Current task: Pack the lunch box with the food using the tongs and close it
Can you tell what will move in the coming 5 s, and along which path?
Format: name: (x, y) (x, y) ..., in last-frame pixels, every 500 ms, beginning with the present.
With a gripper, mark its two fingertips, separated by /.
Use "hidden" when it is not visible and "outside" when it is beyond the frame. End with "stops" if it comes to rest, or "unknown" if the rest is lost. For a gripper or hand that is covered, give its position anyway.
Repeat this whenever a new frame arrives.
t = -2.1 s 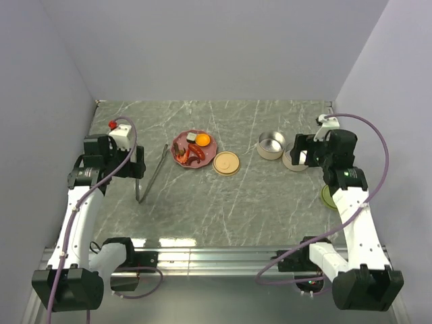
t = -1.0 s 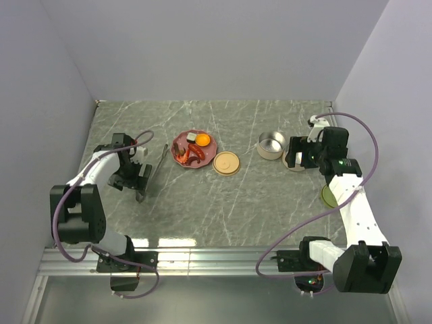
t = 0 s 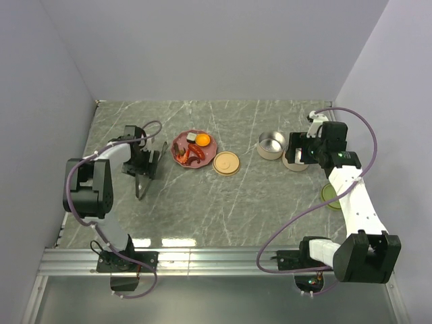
metal tongs: (146, 170) (145, 167) (146, 164) (148, 159) (161, 154) (167, 160) (169, 166) (170, 167) (171, 168) stops
robot's left gripper: (135, 175)/(154, 178) (138, 170)/(153, 172) (138, 174)/(148, 176) (143, 161)/(152, 163) (159, 155)/(164, 158) (166, 159)/(170, 164) (170, 167)/(173, 171) (171, 170)/(173, 175) (171, 172)/(173, 177) (170, 176)/(173, 182) (172, 176)/(175, 180)
robot's right gripper: (287, 155)/(309, 154) (284, 156)/(305, 154) (276, 156)/(295, 151) (262, 152)/(279, 142) (236, 158)/(246, 133) (196, 176)/(193, 148) (181, 177)/(175, 157) (180, 167)/(178, 161) (181, 167)/(180, 162) stops

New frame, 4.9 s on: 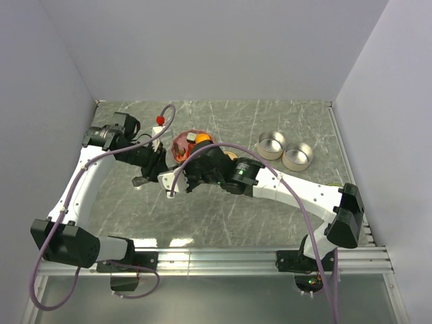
metal tongs: (173, 168) (174, 159) (167, 151) (165, 146) (172, 142) (175, 141) (168, 139) (170, 139) (175, 140) (178, 142) (181, 144)
robot's left gripper: (172, 177)/(174, 181) (170, 167)/(173, 170) (163, 156)/(166, 158) (159, 154)/(164, 157) (166, 149)/(172, 152) (169, 148)/(175, 151) (162, 147)/(168, 149) (164, 148)/(170, 150) (169, 148)/(175, 150) (171, 150)/(177, 153) (175, 152)/(181, 154)
robot's right gripper: (183, 168)/(182, 162) (193, 170)/(191, 148) (231, 161)/(238, 136) (261, 167)/(277, 148) (262, 174)/(278, 161) stops

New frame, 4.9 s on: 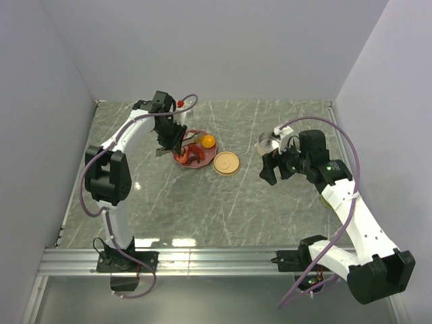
metal tongs: (180, 144) (182, 146) (182, 142) (201, 123) (229, 128) (242, 138) (246, 145) (250, 149) (250, 151) (250, 151) (248, 128)
round orange food piece: (208, 141) (207, 141) (208, 137) (230, 115) (258, 122) (267, 135) (271, 142) (274, 146) stops
robot's left gripper: (175, 152)/(180, 154) (176, 155)/(181, 157) (177, 153)/(181, 154) (193, 127)/(196, 129) (228, 134)/(231, 137) (235, 145)/(237, 148) (240, 152)/(243, 155) (242, 155)/(245, 159) (241, 155)/(245, 161) (241, 154)/(246, 161) (239, 134)/(246, 141)
robot's right gripper: (260, 174)/(277, 163) (260, 174)/(277, 163) (261, 174)/(277, 163) (268, 162)/(286, 153) (295, 146)/(314, 146) (297, 142)/(316, 144) stops

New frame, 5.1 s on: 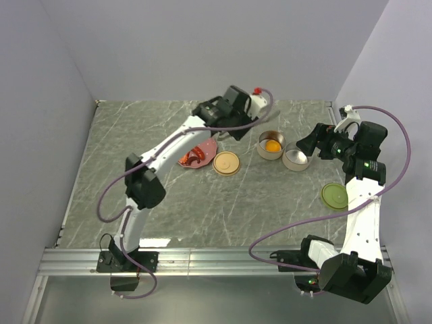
metal tongs: (248, 124) (201, 129) (179, 142) (173, 144) (177, 145) (177, 146) (176, 148) (178, 143) (178, 137) (178, 141) (178, 146)
robot's left gripper: (237, 127)/(244, 135) (192, 135)/(200, 141) (159, 154)/(168, 159) (163, 148)/(173, 153) (167, 149)/(177, 153) (168, 152)/(177, 157) (167, 156)/(176, 160) (169, 147)/(176, 151) (169, 142)/(176, 146) (168, 149)/(174, 154) (169, 151)/(175, 156)

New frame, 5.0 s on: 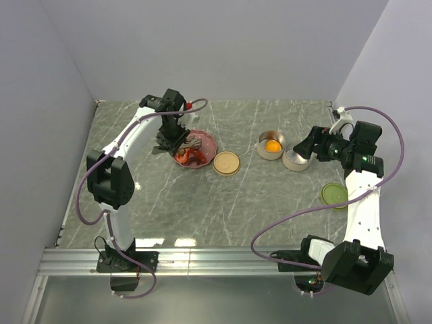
metal tongs: (178, 146) (180, 147) (182, 148) (185, 145) (189, 138) (189, 137) (192, 137) (199, 133) (232, 121) (245, 129) (247, 140)
black and white sushi piece: (196, 143) (200, 145) (205, 145) (208, 144) (209, 144) (209, 144) (212, 142) (221, 136) (261, 120) (274, 128) (272, 142)
robot's left gripper: (169, 151)/(175, 156) (172, 152)/(177, 157) (172, 152)/(180, 158) (173, 150)/(182, 157) (179, 134)/(185, 143) (180, 139)/(185, 148) (179, 141)/(183, 147) (189, 135)/(192, 141) (225, 121)/(228, 128) (238, 130)/(240, 137) (239, 141)/(241, 148)

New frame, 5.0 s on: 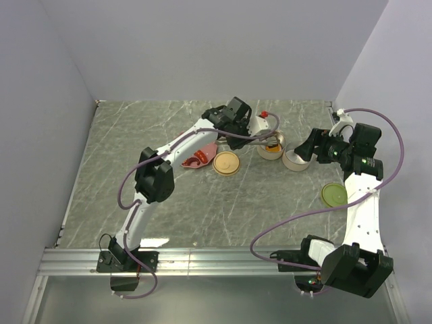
metal tongs: (247, 140) (247, 142) (249, 142) (249, 138) (211, 110) (189, 128) (170, 145) (173, 143) (177, 141) (191, 135) (219, 126)
red sausage: (199, 155) (199, 155) (199, 155) (199, 155) (199, 155) (199, 155) (199, 155) (200, 153) (202, 147) (220, 138) (250, 124)
robot's left gripper: (239, 141)/(241, 148) (238, 143)/(240, 150) (240, 140)/(243, 151) (239, 135)/(244, 147) (202, 109)/(211, 121) (162, 144)/(169, 154) (162, 142)/(163, 153) (162, 139)/(163, 149) (166, 139)/(167, 146) (174, 133)/(176, 138) (228, 128)/(231, 133)
robot's right gripper: (295, 149)/(313, 150) (296, 149)/(313, 150) (295, 150)/(313, 150) (295, 151)/(313, 151) (293, 152)/(312, 153) (286, 160)/(303, 159) (284, 161)/(302, 161) (285, 161)/(303, 160) (286, 161)/(304, 160) (286, 160)/(304, 160) (303, 146)/(325, 149)

